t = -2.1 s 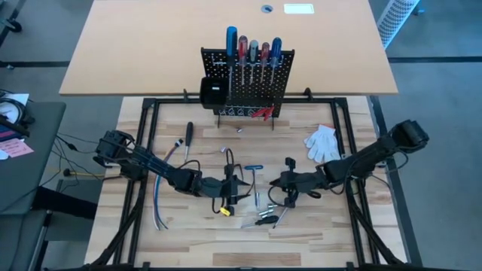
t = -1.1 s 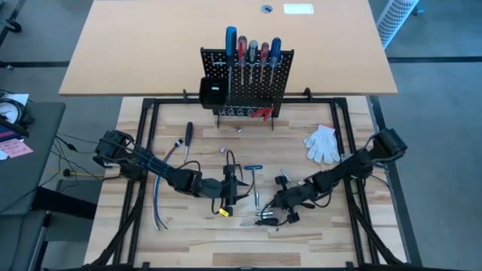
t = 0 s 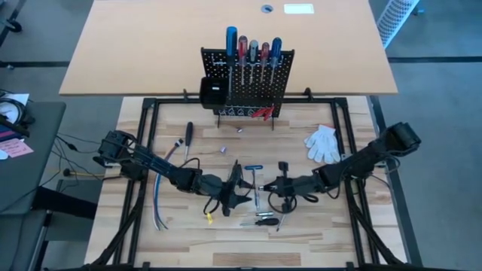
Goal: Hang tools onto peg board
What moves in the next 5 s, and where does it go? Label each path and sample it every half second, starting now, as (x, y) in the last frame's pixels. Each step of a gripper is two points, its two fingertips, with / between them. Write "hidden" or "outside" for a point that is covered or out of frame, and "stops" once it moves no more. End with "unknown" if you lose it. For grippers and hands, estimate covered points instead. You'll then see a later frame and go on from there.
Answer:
long chrome socket: (267, 188) (267, 190) (267, 190) (266, 191) (261, 188) (241, 169) (218, 113) (213, 94) (209, 95) stops
robot's left gripper: (256, 188)/(252, 198) (264, 188)/(260, 197) (264, 188)/(262, 193) (264, 190)/(263, 194) (261, 193)/(261, 195) (241, 181)/(241, 184) (214, 115)/(216, 117) (209, 93)/(212, 96) (205, 88)/(211, 94) (204, 94)/(212, 103) (222, 142)/(226, 150)
robot's right gripper: (264, 189)/(264, 187) (264, 191)/(264, 189) (264, 191)/(264, 189) (264, 192)/(264, 190) (266, 192)/(266, 185) (273, 185)/(273, 176) (273, 185)/(273, 176) (273, 185)/(273, 176) (273, 185)/(273, 176) (280, 185)/(280, 176) (287, 183)/(289, 175)

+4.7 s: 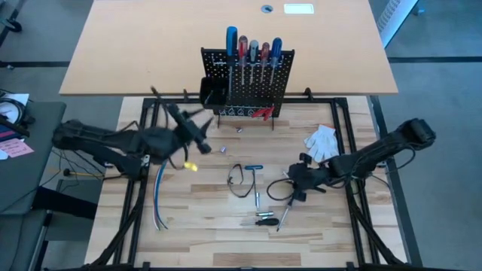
long chrome socket: (286, 175) (284, 177) (278, 182) (274, 185) (271, 187) (268, 189) (264, 189) (247, 162) (219, 111) (213, 94) (217, 95)
robot's left gripper: (207, 108)/(213, 116) (231, 155)/(234, 162) (258, 181)/(257, 188) (264, 183)/(263, 191) (267, 184)/(266, 193) (266, 189)/(266, 191) (266, 190)/(266, 191) (243, 165)/(244, 167) (213, 108)/(214, 109) (211, 94)/(214, 96) (212, 91)/(215, 94)
robot's right gripper: (286, 181)/(288, 174) (288, 181)/(290, 175) (283, 182)/(283, 179) (272, 190)/(272, 187) (271, 192)/(271, 189) (271, 192)/(271, 189) (271, 192)/(271, 186) (282, 176)/(286, 166) stops

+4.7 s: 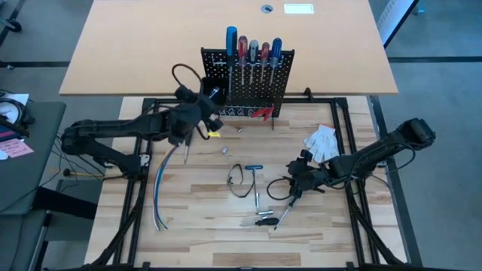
short chrome socket: hidden hidden hidden (300, 183) hidden hidden hidden (277, 183) (278, 184) stops
robot's left gripper: (211, 93)/(214, 95) (210, 88)/(215, 93) (213, 108)/(218, 117) (229, 163)/(232, 172) (236, 174)/(238, 183) (237, 174)/(239, 182) (242, 175)/(244, 183) (268, 198)/(266, 204) (281, 181)/(280, 189) (281, 180)/(280, 185) (280, 185)/(280, 188)
robot's right gripper: (283, 176)/(286, 166) (283, 176)/(286, 166) (289, 197)/(288, 186) (306, 185)/(307, 176) (300, 184)/(301, 175) (298, 182)/(299, 178) (282, 180)/(282, 177) (276, 186)/(275, 183) stops

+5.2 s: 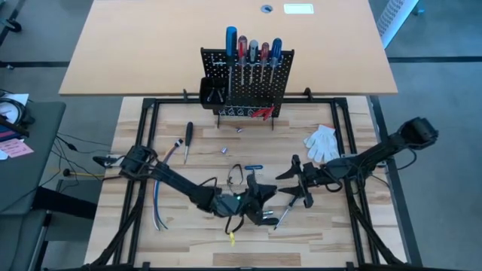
long chrome socket: (264, 212) (264, 212) (264, 212) (264, 212) (264, 212) (264, 212) (264, 212) (264, 212) (262, 207) (259, 198) (259, 196)
long chrome socket: hidden (258, 199) (258, 199) (258, 199) (258, 199) (258, 199) (258, 199) (258, 199) (257, 198) (256, 189) (256, 187)
short chrome socket: (276, 189) hidden hidden (218, 94) stops
robot's left gripper: (277, 188)/(277, 191) (255, 177)/(255, 181) (213, 97)/(217, 101) (215, 90)/(219, 93) (214, 88)/(220, 94) (210, 99)/(216, 108) (214, 149)/(219, 159) (229, 176)/(234, 185) (242, 181)/(246, 190) (250, 186)/(251, 196) (257, 195)/(257, 206)
robot's right gripper: (278, 189)/(275, 178) (282, 183)/(280, 171) (282, 184)/(281, 172) (282, 183)/(281, 171) (282, 183)/(281, 171) (282, 185)/(281, 173) (274, 206)/(270, 195) (272, 214)/(269, 204) (268, 204)/(268, 201) (265, 194)/(265, 191) (265, 195)/(265, 192)

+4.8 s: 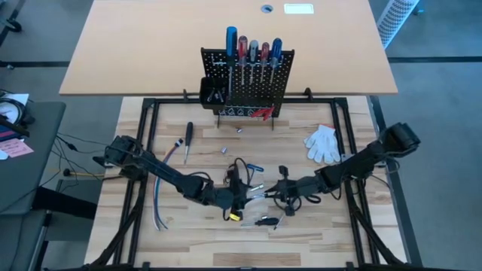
long chrome socket: (258, 196) (259, 196) (258, 196) (234, 169) (218, 114) (209, 91) (213, 97) stops
robot's left gripper: (254, 188)/(254, 198) (257, 194)/(257, 203) (257, 197)/(257, 199) (238, 171)/(239, 173) (214, 110)/(215, 111) (207, 91)/(210, 93) (207, 91)/(213, 97) (225, 153)/(226, 160) (225, 149)/(230, 157) (223, 147)/(228, 153) (226, 152)/(227, 154)
robot's right gripper: (265, 195)/(265, 192) (265, 195)/(265, 192) (265, 195)/(265, 192) (274, 192)/(274, 183) stops

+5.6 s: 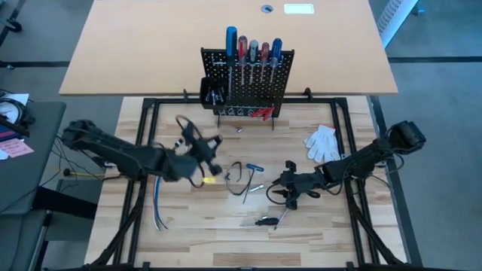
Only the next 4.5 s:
short chrome socket: (221, 136) (217, 123) (213, 110) (210, 100) stops
safety glasses: (237, 178) (237, 178) (237, 178) (237, 178) (237, 178) (239, 179) (239, 180) (239, 180) (237, 184) (235, 188)
robot's left gripper: (220, 134)/(222, 137) (214, 90)/(218, 94) (214, 90)/(219, 96) (208, 144)/(212, 149) (211, 143)/(215, 147) (233, 137)/(237, 142) (235, 128)/(241, 135) (240, 130)/(245, 137) (242, 139)/(244, 145) (243, 153)/(243, 155)

